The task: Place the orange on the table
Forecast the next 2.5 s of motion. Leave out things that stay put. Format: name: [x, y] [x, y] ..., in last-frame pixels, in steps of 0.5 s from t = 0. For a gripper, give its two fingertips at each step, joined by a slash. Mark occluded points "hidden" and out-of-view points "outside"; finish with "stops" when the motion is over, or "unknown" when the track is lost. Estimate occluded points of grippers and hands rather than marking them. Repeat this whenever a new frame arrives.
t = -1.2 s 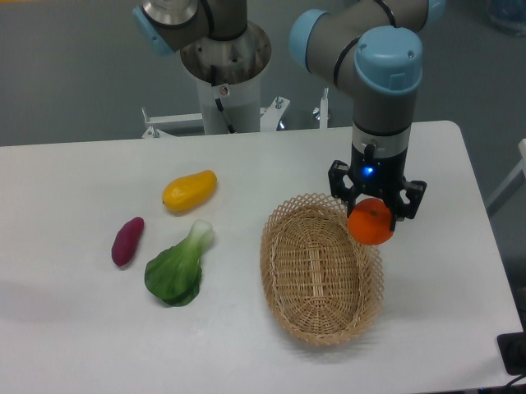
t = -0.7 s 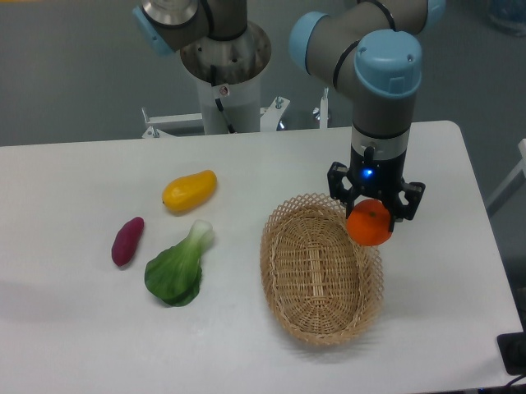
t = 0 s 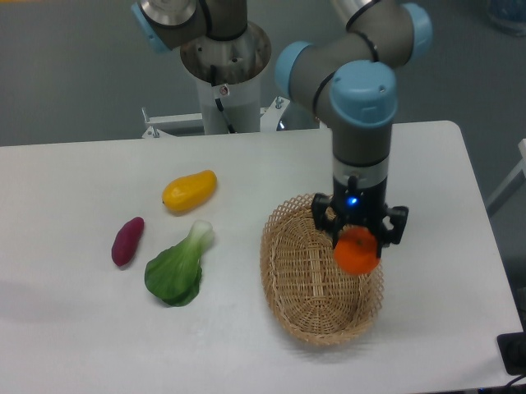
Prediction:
orange: [358, 251] [298, 284] [239, 316] [223, 326] [219, 329] [215, 331]
robot gripper: [336, 246]/[380, 253] [278, 279]/[319, 285] [219, 312]/[259, 318] [203, 320]/[243, 326] [199, 322]/[241, 328] [196, 323]/[238, 329]

